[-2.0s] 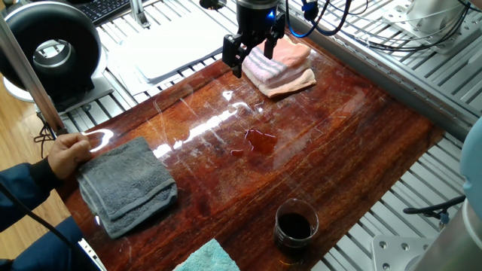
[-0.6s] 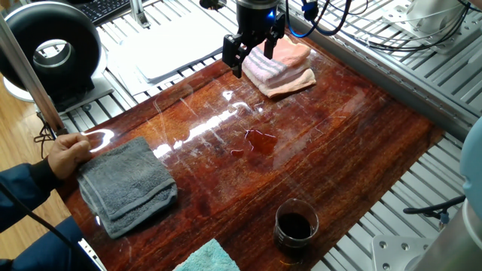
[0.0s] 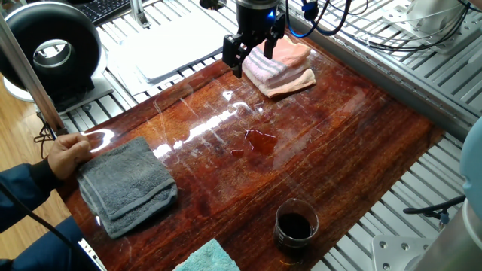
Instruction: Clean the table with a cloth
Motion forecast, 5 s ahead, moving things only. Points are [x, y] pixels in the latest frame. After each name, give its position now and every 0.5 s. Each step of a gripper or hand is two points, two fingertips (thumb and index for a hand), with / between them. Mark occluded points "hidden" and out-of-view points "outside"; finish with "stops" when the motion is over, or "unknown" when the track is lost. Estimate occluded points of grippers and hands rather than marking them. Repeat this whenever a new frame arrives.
gripper: [253, 71]/[254, 70] [250, 80]/[250, 80] [249, 86]/[250, 85] [249, 86]/[250, 86] [252, 76]/[252, 76] [274, 59]/[275, 58] [294, 57]/[294, 56] [294, 63]/[294, 63] [285, 66]/[291, 53] [277, 56]/[281, 34] [272, 62]/[274, 40]

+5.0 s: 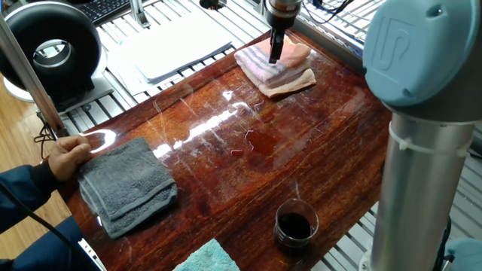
gripper: [272, 61]/[274, 39] [273, 70]/[274, 50] [276, 70]/[274, 50] [269, 67]/[269, 66] [268, 71]/[268, 71] [260, 81]/[260, 80] [264, 76]/[264, 76] [266, 71]/[266, 70] [270, 70]/[270, 53] [281, 65]/[275, 44] [275, 74]/[270, 55]

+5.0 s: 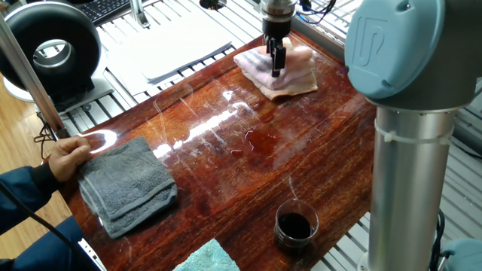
pink and orange striped cloth: [279, 69] [277, 69] [274, 69] [272, 67] [271, 65] [274, 70] [268, 83] [262, 98] [261, 113] [257, 123] [246, 131]
gripper: [274, 75]/[269, 57] [270, 77]/[266, 58] [262, 76]/[258, 56] [257, 72]/[255, 59] [258, 63]/[258, 63] [260, 68]/[260, 67] [252, 78]/[252, 78] [242, 92]/[242, 92] [244, 102]/[244, 102] [247, 112]/[247, 111] [227, 120]/[228, 120]

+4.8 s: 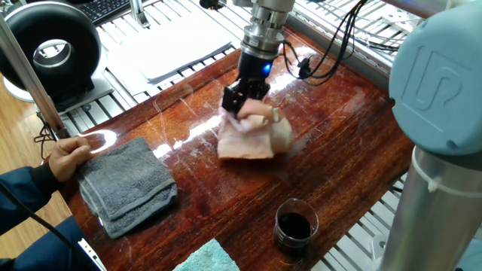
pink and orange striped cloth: [253, 131] [235, 130] [249, 116] [260, 112] [262, 118] [266, 121] [269, 123] [271, 128] [269, 138] [262, 146] [250, 138]
human hand: [89, 148]/[82, 144] [89, 148]/[82, 144] [89, 148]/[82, 144] [89, 148]/[82, 144] [89, 148]/[82, 144] [89, 148]/[82, 144] [89, 148]/[83, 144] [86, 188]/[74, 193] [69, 255]/[44, 267] [47, 260]/[15, 260] [65, 212]/[52, 217]
gripper: [239, 118]/[239, 118] [221, 117]/[222, 117] [241, 100]/[241, 100] [256, 96]/[256, 96] [259, 104]/[259, 104] [258, 113]/[259, 113] [268, 111]/[268, 111] [270, 109]/[270, 109] [267, 124]/[268, 124] [250, 135]/[250, 135] [228, 130]/[228, 130]

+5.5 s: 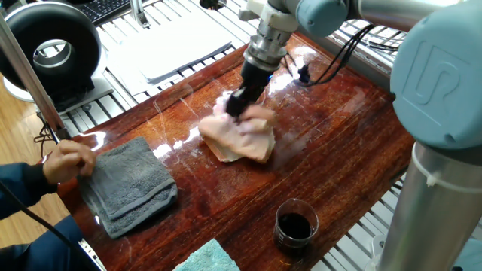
pink and orange striped cloth: [239, 131] [260, 122] [268, 126] [238, 139] [205, 142] [196, 146] [207, 157] [215, 157] [224, 158] [229, 158] [234, 156]
human hand: [83, 163]/[89, 173] [91, 154]/[94, 158] stops
gripper: [243, 116]/[243, 116] [263, 106]/[263, 106] [268, 118]/[268, 118] [240, 132]/[240, 132] [192, 125]/[192, 125] [189, 129]/[189, 129] [205, 144]/[206, 144] [221, 148]/[221, 148] [230, 148]/[230, 148] [238, 148]/[238, 148] [246, 145]/[246, 145]

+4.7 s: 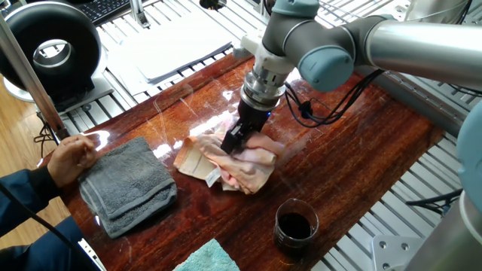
pink and orange striped cloth: [230, 157] [236, 154] [248, 149] [259, 141] [273, 131] [273, 115] [273, 101] [286, 96] [292, 111] [291, 120] [288, 126]
gripper: [241, 147]/[241, 147] [250, 143]/[250, 142] [260, 135]/[260, 135] [269, 127]/[270, 127] [274, 113]/[274, 113] [270, 97]/[270, 97] [268, 81]/[267, 81] [280, 82]/[280, 82] [284, 107]/[288, 102] [278, 114]/[289, 100] [287, 118]/[300, 107]

